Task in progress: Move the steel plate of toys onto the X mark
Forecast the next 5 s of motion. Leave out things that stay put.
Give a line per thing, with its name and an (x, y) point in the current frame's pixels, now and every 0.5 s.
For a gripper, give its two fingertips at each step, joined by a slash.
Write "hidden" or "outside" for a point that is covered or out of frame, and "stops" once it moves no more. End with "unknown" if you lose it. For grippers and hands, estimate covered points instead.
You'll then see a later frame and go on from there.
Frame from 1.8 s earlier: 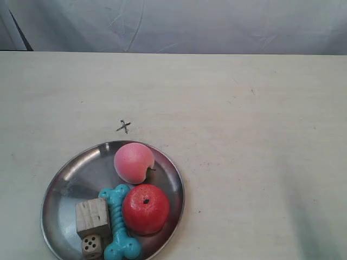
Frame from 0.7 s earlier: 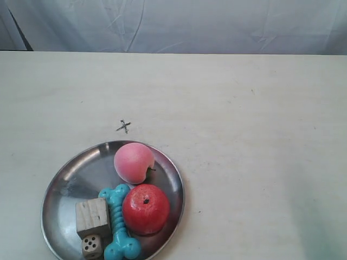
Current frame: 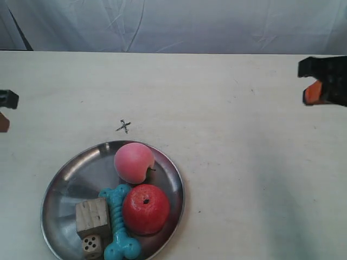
round steel plate: (113, 203) (113, 203) (113, 203) (113, 203) (113, 203) (113, 203) (116, 203) (118, 202) (118, 204) (115, 204) (113, 181)
pink toy peach: (134, 163) (134, 163) (134, 163) (134, 163) (134, 163) (134, 163) (137, 163) (140, 162) (141, 164) (141, 164) (141, 142)
red toy apple: (146, 209) (146, 209) (146, 209) (146, 209) (146, 209) (146, 209) (148, 214) (150, 214) (150, 218) (147, 220) (144, 197)
turquoise toy bone: (119, 223) (119, 223) (119, 223) (119, 223) (119, 223) (119, 223) (120, 223) (122, 222) (121, 225) (118, 226) (115, 202)
wooden cube: (93, 218) (93, 218) (93, 218) (93, 218) (93, 218) (93, 218) (95, 217) (97, 216) (96, 219) (93, 219) (90, 193)
small wooden die: (92, 246) (92, 246) (92, 246) (92, 246) (92, 246) (92, 246) (93, 245) (95, 244) (94, 247) (90, 248) (87, 221)
robot's left gripper: (3, 131)/(8, 130) (14, 169)/(43, 164) (22, 192)/(50, 184) (28, 199)/(56, 190) (46, 208)/(73, 200) (47, 209)/(74, 200) (52, 206)/(73, 200) (60, 203)/(65, 202) (60, 205)/(65, 204) (54, 205)/(57, 205) (54, 179)/(57, 178)
robot's right gripper: (302, 102)/(302, 102) (221, 159)/(238, 165) (191, 172)/(208, 175) (187, 179)/(205, 182) (188, 181)/(206, 184) (175, 189)/(199, 195) (162, 193)/(184, 197) (175, 195)/(180, 196) (174, 199)/(179, 200) (173, 209)/(178, 210) (178, 184)/(181, 185)

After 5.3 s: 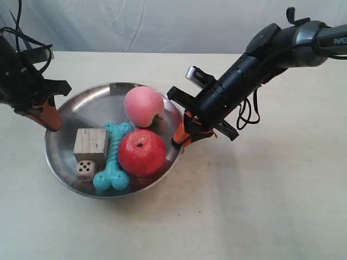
round steel plate: (114, 140) (118, 126) (125, 127) stops
pink toy peach: (144, 106) (141, 97) (145, 100) stops
red toy apple: (142, 153) (139, 135) (147, 134) stops
turquoise toy bone: (114, 156) (117, 139) (126, 140) stops
wooden cube: (91, 146) (99, 131) (106, 132) stops
small wooden die: (86, 170) (94, 149) (104, 151) stops
robot's left gripper: (57, 129)/(60, 129) (73, 117)/(76, 116) (75, 124)/(94, 119) (65, 123)/(85, 120) (29, 54)/(30, 54) outside outside outside outside outside outside
robot's right gripper: (173, 146)/(175, 148) (165, 129)/(167, 130) (167, 125)/(179, 132) (184, 123)/(203, 128) (223, 36)/(223, 36) (286, 45)/(287, 45) (309, 103)/(309, 102) (309, 103)/(309, 103) (309, 103)/(309, 103) (309, 103)/(309, 103) (317, 99)/(317, 99)

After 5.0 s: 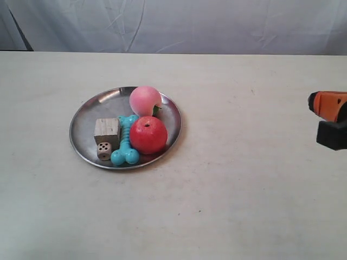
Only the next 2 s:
robot's right gripper: (317, 99)/(317, 99) outside outside stops

